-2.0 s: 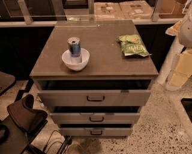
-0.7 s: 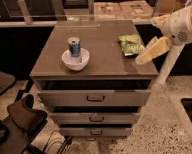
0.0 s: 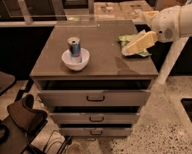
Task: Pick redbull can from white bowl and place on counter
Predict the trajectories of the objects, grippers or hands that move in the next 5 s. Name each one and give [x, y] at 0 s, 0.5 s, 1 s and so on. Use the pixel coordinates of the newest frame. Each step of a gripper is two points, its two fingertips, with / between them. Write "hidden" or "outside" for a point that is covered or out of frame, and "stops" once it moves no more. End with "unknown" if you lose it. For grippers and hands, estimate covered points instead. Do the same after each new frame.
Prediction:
white gripper with yellow fingers: [124, 53]/[140, 14] [120, 53]/[137, 15] [112, 54]/[129, 17] [98, 57]/[114, 22] [87, 60]/[102, 27] [79, 59]/[95, 30] [73, 60]/[90, 33] [70, 58]/[85, 35] [68, 51]/[77, 37] [68, 49]/[75, 39] [67, 49]/[73, 40]

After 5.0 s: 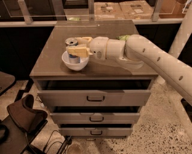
blue and silver Red Bull can: [73, 52] [73, 51] [74, 44] [75, 33] [77, 23] [73, 21] [72, 17] [73, 18] [76, 22] [77, 26] [78, 29]
white gripper with yellow fingers: [67, 49]/[73, 40] [67, 48]/[73, 39] [68, 39]/[74, 30] [69, 27]/[75, 18] [71, 14]/[76, 7] [66, 13]/[71, 7] [65, 9]/[71, 3] [67, 11]/[73, 5] [69, 15]/[75, 10] [71, 20]/[77, 15] [72, 23]/[78, 18]

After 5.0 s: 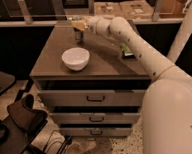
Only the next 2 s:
blue and silver Red Bull can: [78, 29] [78, 29] [78, 29] [79, 33] [81, 42]
white gripper with yellow fingers: [72, 23]/[78, 18] [71, 23]/[78, 18] [71, 23]/[78, 18] [70, 24]/[82, 17] [65, 29]/[89, 15]

